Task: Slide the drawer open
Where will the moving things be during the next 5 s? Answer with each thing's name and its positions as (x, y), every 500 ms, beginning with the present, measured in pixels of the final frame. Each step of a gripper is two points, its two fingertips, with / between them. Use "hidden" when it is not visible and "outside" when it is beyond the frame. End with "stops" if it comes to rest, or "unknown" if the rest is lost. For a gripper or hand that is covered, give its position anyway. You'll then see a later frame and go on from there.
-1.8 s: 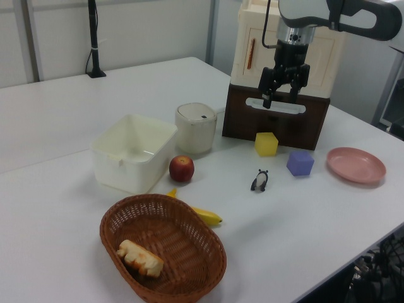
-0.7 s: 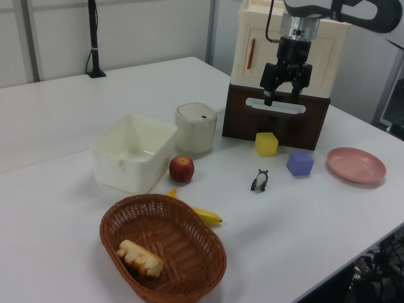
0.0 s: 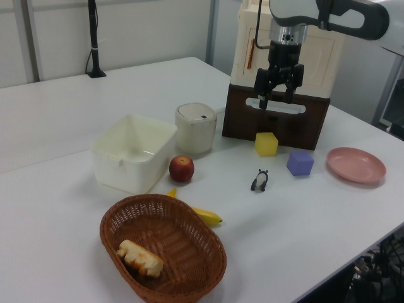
gripper: (287, 103)/(264, 109) (282, 106)/(260, 113) (278, 91)/(265, 102) (267, 97)/(255, 112) (268, 99)/(257, 114) (274, 101)/(263, 117) (274, 100)/(263, 116) (273, 105)/(263, 121) (272, 109)/(264, 126) (272, 106)/(264, 123) (272, 105)/(264, 122)

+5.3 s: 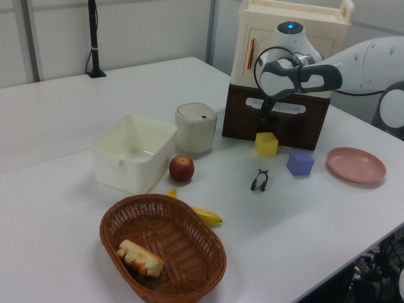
gripper: (272, 104)/(264, 121) (272, 104)/(264, 121) (269, 109)/(265, 117) (269, 110)/(266, 116) (268, 111)/(266, 115) (267, 111)/(265, 115) (267, 112)/(265, 115) (266, 113)/(265, 116) (266, 116)/(264, 119) (264, 121)/(263, 124) (262, 125)/(261, 128)

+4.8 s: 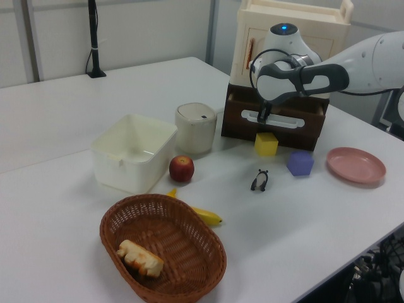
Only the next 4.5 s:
gripper: (263, 123)/(262, 126) (261, 126)/(261, 129) (261, 126)/(261, 129) (256, 124)/(252, 133) (257, 121)/(251, 134) (268, 114)/(256, 126) (263, 111)/(239, 118) (281, 106)/(254, 110) (281, 103)/(255, 107) (281, 103)/(255, 107)

